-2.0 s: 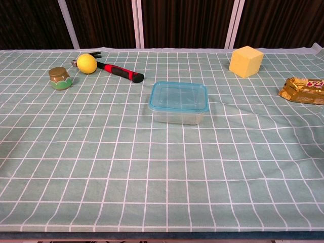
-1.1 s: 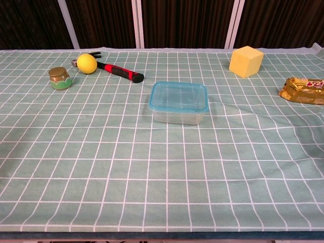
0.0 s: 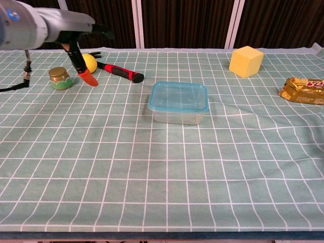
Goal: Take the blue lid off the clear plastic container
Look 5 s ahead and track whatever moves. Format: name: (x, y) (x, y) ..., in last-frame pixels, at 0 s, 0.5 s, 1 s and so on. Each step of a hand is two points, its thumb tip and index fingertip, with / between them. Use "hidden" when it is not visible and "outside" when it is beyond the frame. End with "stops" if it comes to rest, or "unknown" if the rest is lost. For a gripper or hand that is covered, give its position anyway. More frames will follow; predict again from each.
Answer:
blue plastic lid: (179, 97) (179, 97) (179, 97) (180, 98) (183, 99) (174, 108) (171, 123) (178, 127) (179, 130) (178, 132) (178, 132)
clear plastic container: (179, 105) (179, 105) (179, 105) (180, 106) (182, 107) (174, 117) (171, 131) (177, 135) (178, 138) (178, 140) (177, 140)
left robot hand: (97, 85)/(113, 38) (140, 108)/(153, 68) (163, 118)/(173, 80) (170, 121)/(180, 86) (172, 121)/(185, 87) (158, 130)/(182, 95) (151, 144)/(182, 110) (157, 148)/(189, 113) (158, 150)/(191, 115) (157, 152)/(191, 118) (156, 153)/(190, 118)
right robot hand: outside outside outside outside outside outside (299, 159)/(290, 91) (236, 168)/(232, 99) (204, 164)/(207, 98) (193, 164)/(199, 100) (193, 161)/(201, 98)

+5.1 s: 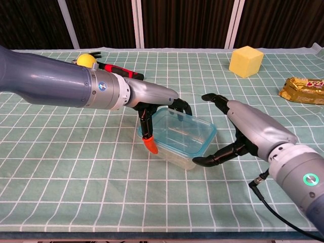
blue plastic lid: (178, 132) (176, 132) (174, 129) (174, 127) (172, 127) (171, 125) (170, 125) (168, 123) (169, 121) (172, 118) (182, 103)
clear plastic container: (177, 140) (176, 139) (175, 138) (175, 138) (173, 136) (172, 135) (171, 134) (170, 133) (171, 133) (174, 132) (177, 133)
left robot hand: (156, 153)/(190, 118) (154, 153)/(188, 117) (154, 153)/(188, 117) (153, 153)/(188, 117) (151, 150)/(185, 115) (151, 150)/(185, 115) (150, 150)/(185, 115) (149, 149)/(184, 114) (151, 148)/(184, 112) (154, 147)/(188, 110) (150, 139)/(184, 96)
right robot hand: (193, 160)/(202, 97) (190, 154)/(203, 93) (187, 148)/(203, 88) (184, 142)/(202, 83) (185, 148)/(198, 85) (183, 142)/(197, 79) (182, 141)/(196, 79) (181, 137)/(196, 76) (183, 133)/(196, 74) (194, 127)/(202, 72) (198, 110)/(202, 106)

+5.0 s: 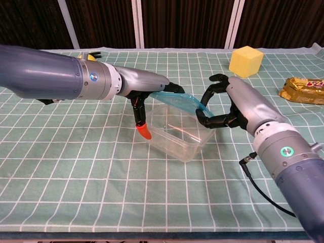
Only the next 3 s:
blue plastic lid: (182, 103) (183, 100) (188, 95) (201, 99) (223, 92) (231, 106) (228, 117)
clear plastic container: (177, 133) (176, 132) (165, 135) (149, 145) stops
left robot hand: (150, 139)/(184, 96) (149, 131)/(183, 85) (141, 118)/(175, 70) (126, 112)/(163, 64) (107, 100)/(142, 51) (92, 90)/(126, 37) (50, 91)/(80, 32)
right robot hand: (198, 110)/(202, 106) (198, 106)/(202, 103) (199, 96)/(204, 98) (202, 91)/(214, 97) (225, 83)/(236, 88) (267, 78)/(280, 62) outside

